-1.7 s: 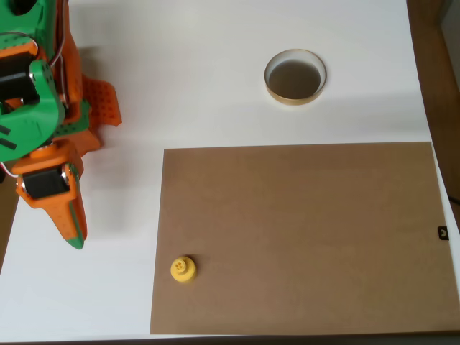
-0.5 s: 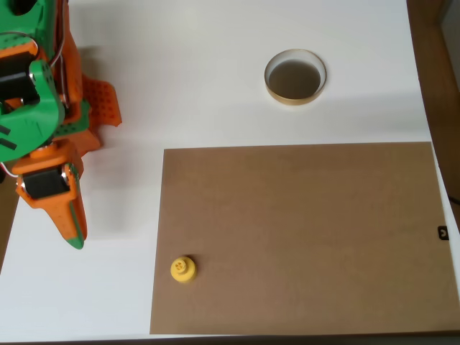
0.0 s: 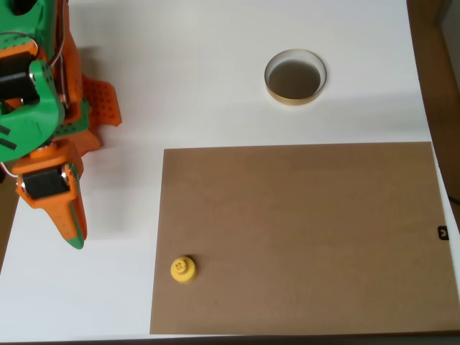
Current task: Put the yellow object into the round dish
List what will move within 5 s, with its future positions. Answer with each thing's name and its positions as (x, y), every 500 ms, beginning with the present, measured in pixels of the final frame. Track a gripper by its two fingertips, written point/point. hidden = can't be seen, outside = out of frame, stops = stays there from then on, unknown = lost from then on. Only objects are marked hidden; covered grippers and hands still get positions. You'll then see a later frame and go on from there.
gripper: (84, 244)/(83, 246) (84, 244)/(83, 246) (84, 244)/(83, 246) (84, 244)/(83, 246) (84, 244)/(83, 246) (84, 244)/(83, 246) (84, 244)/(83, 246) (84, 243)/(84, 243) (82, 246)/(82, 246) (97, 241)/(99, 252) (124, 240)/(134, 258)

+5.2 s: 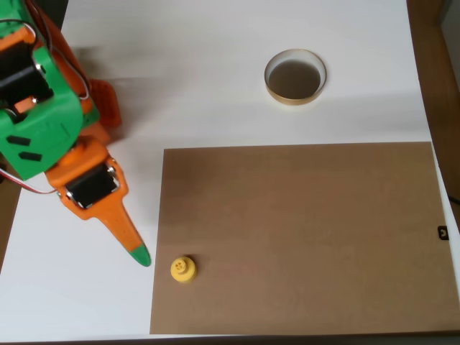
yellow cylindrical peg: (183, 269) (183, 269) (183, 269) (183, 269) (183, 269) hidden hidden hidden hidden (227, 115) (232, 91)
gripper: (132, 242)/(147, 264) (150, 238)/(182, 276) (164, 239)/(198, 280) (168, 244)/(199, 281) (172, 251)/(199, 282) (172, 258)/(185, 273) (174, 258)/(184, 269) (176, 249)/(186, 260) (199, 187)/(213, 191) (221, 122)/(236, 119) (215, 89)/(229, 83)

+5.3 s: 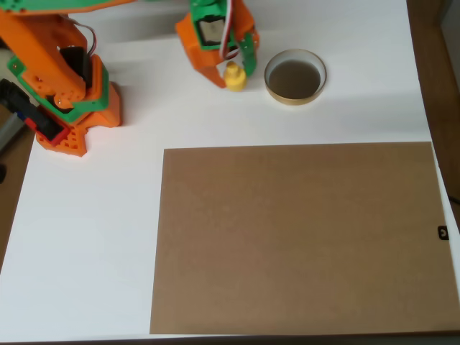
yellow cylindrical peg: (235, 77) (265, 61) (278, 62) (290, 63) (295, 67) stops
gripper: (228, 86)/(241, 80) (256, 71)/(268, 64) (278, 71)/(290, 64) (286, 74)/(297, 68) (286, 72)/(301, 64) (276, 73)/(303, 57) (241, 80)/(276, 59) (192, 132)/(229, 119) (146, 199)/(164, 202) (128, 236)/(137, 249) (116, 244)/(118, 257)

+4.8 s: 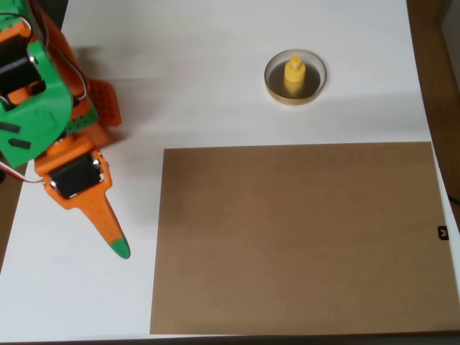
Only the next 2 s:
gripper: (122, 243)/(127, 256) (104, 245)/(104, 257) (109, 242)/(109, 254) (109, 242)/(108, 257) (105, 241)/(105, 242)

